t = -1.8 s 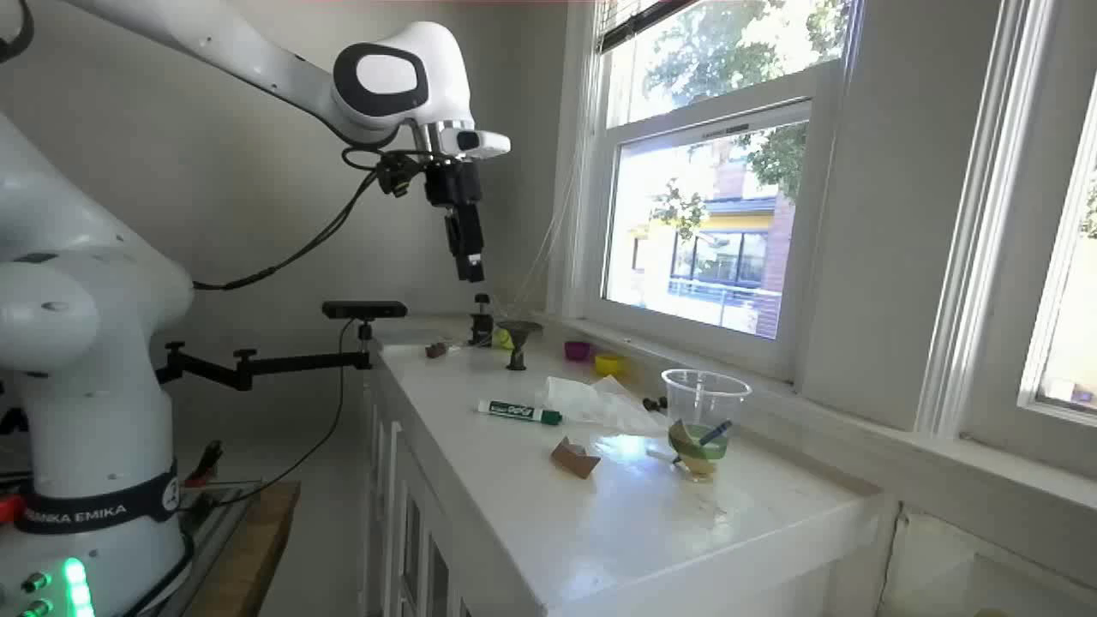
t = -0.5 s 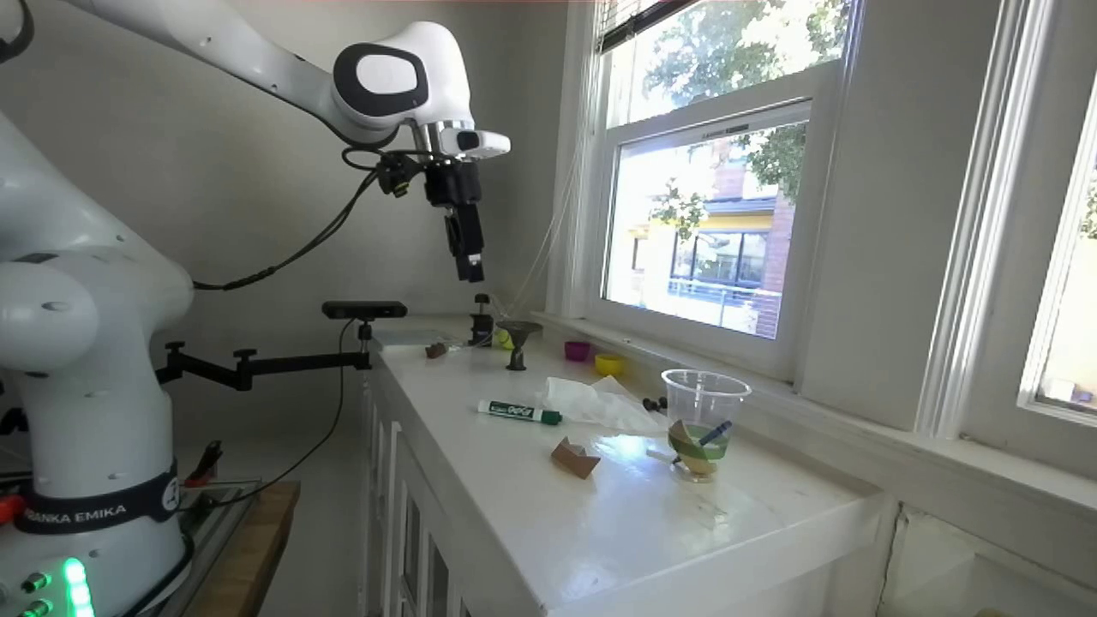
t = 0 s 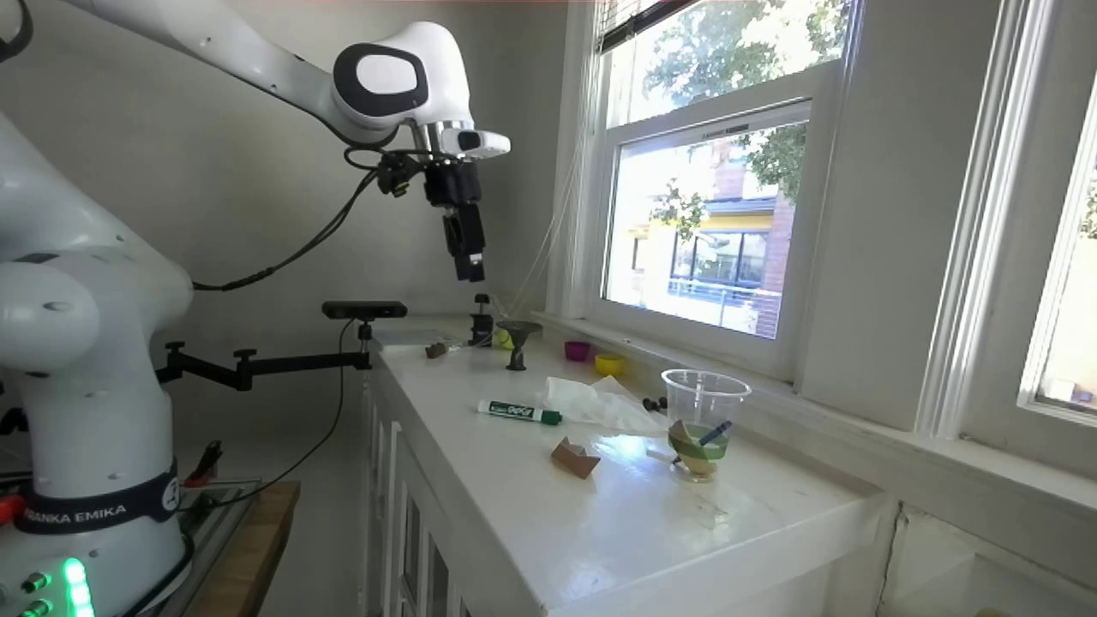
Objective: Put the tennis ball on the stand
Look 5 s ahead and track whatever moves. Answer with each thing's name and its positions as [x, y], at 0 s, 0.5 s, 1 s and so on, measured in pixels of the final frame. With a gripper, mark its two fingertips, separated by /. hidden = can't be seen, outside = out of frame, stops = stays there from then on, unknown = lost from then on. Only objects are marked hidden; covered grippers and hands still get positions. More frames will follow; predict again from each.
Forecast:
gripper: [479, 281]/[467, 280] [550, 290]/[517, 292] [628, 298]/[585, 305] [626, 297]/[583, 304] [622, 292]/[581, 298] [594, 270]/[559, 272] [569, 282]/[537, 274] [566, 279]/[535, 269] [568, 271]/[537, 260] [561, 255]/[530, 244] [572, 274]/[540, 265]

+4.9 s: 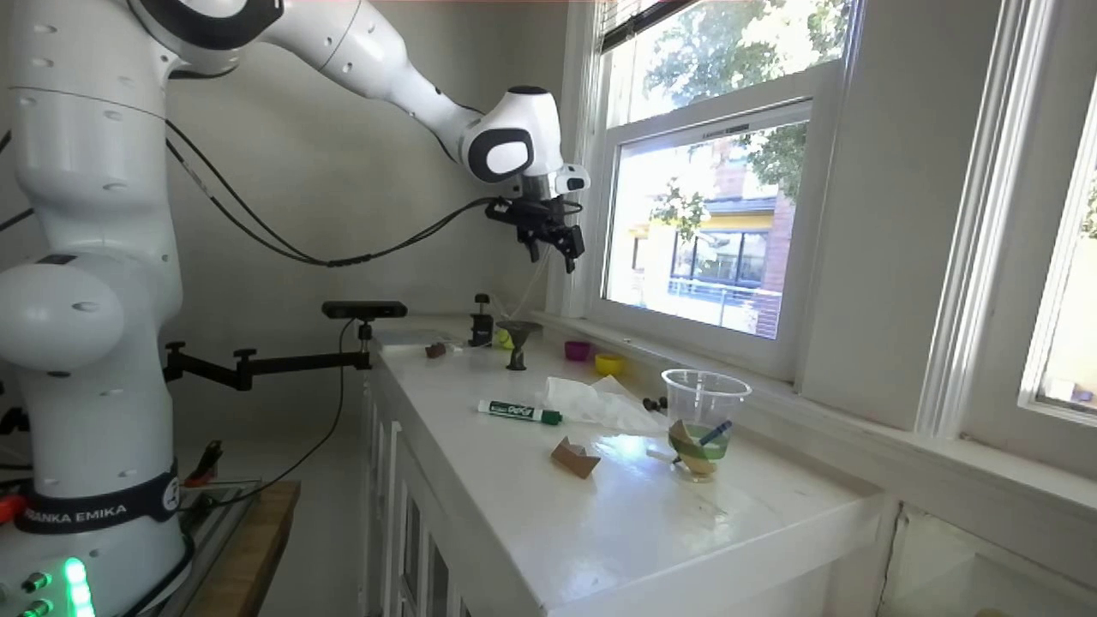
gripper: [570, 271]/[538, 261] [581, 294]/[549, 284] [586, 318]/[554, 308] [576, 320]/[544, 309] [559, 300]/[528, 288] [548, 299]/[518, 284] [544, 303]/[514, 285] [545, 302]/[515, 285] [536, 312]/[506, 292] [530, 323]/[501, 303] [528, 330]/[498, 310]

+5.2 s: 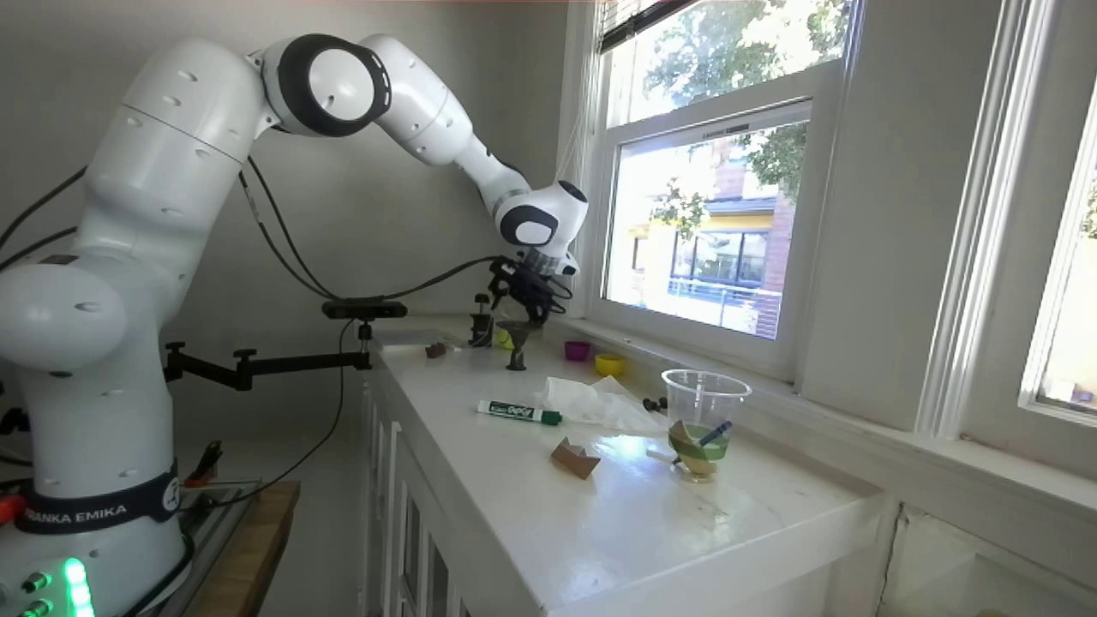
gripper: [525, 331]/[496, 310] [527, 337]/[498, 317] [523, 337]/[492, 318] [521, 337]/[491, 319] [529, 342]/[498, 323] [528, 344]/[498, 325] [527, 343]/[497, 325] [525, 342]/[494, 324] [516, 341]/[493, 328] [515, 341]/[495, 329] [532, 343]/[512, 331]

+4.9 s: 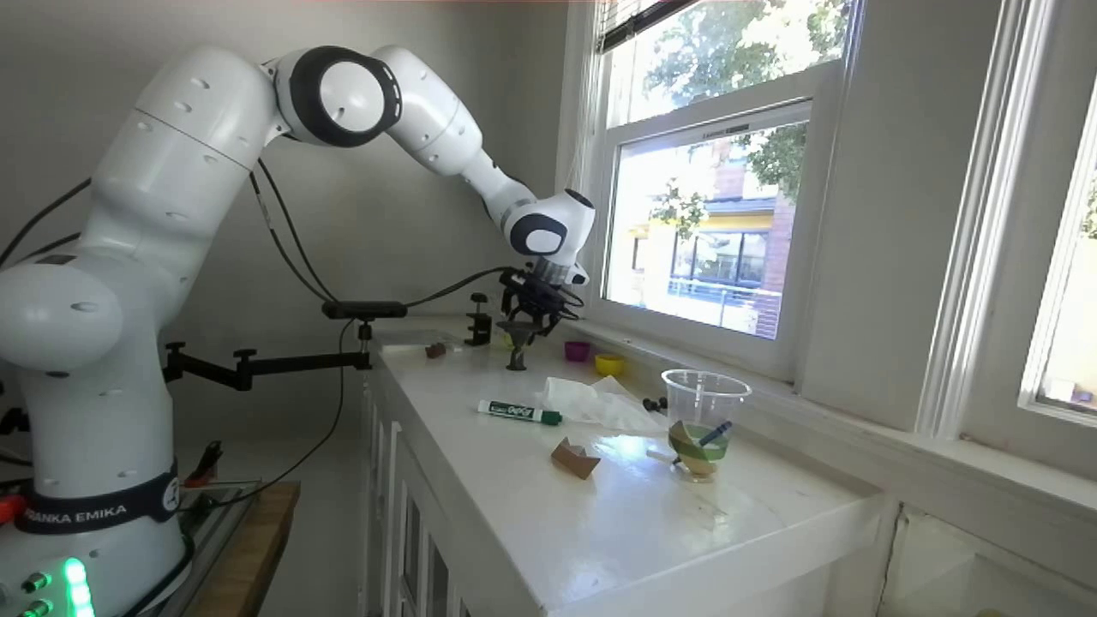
yellow-green tennis ball: [518, 334] [536, 326] [552, 323] [555, 323] [555, 305] [553, 298] [544, 298] [526, 304] [516, 313] stops
gripper: [529, 344]/[509, 331] [548, 329]/[526, 318] [564, 329]/[542, 319] [569, 329]/[547, 319] [569, 308]/[545, 301] [570, 295]/[545, 291] [559, 299]/[535, 295] [538, 305]/[514, 301] [529, 314]/[505, 309] stops

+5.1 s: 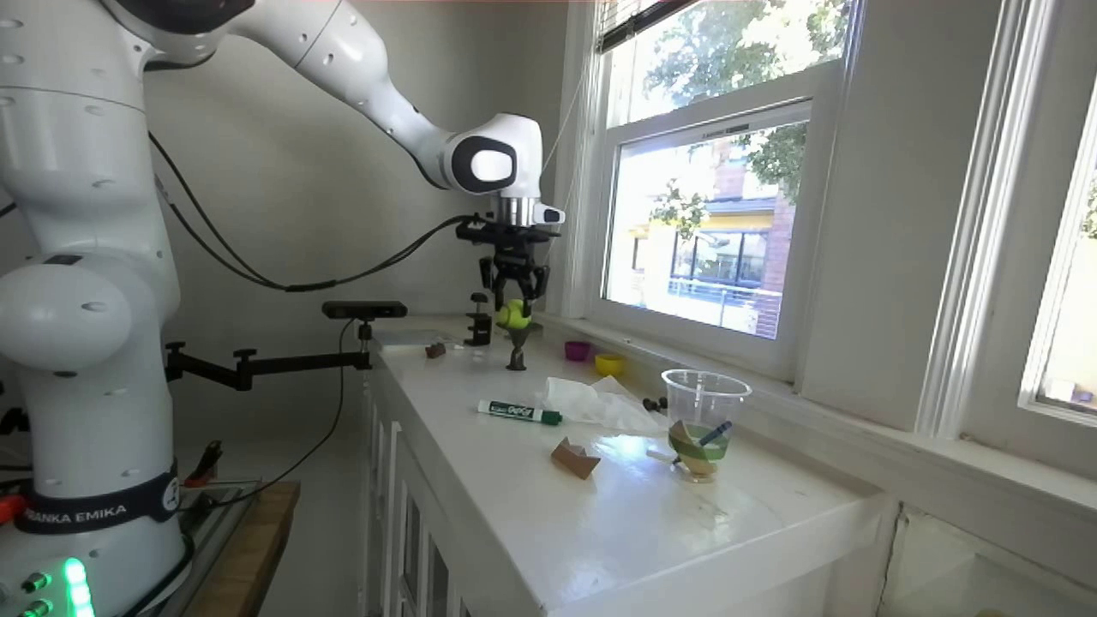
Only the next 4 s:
gripper: [527, 316]/[502, 311] [533, 317]/[508, 311] [544, 315]/[506, 307] [539, 308]/[500, 298] [547, 295]/[507, 288] [577, 289]/[540, 291] [583, 288]/[547, 298] [553, 292]/[514, 293] [539, 287]/[499, 280]

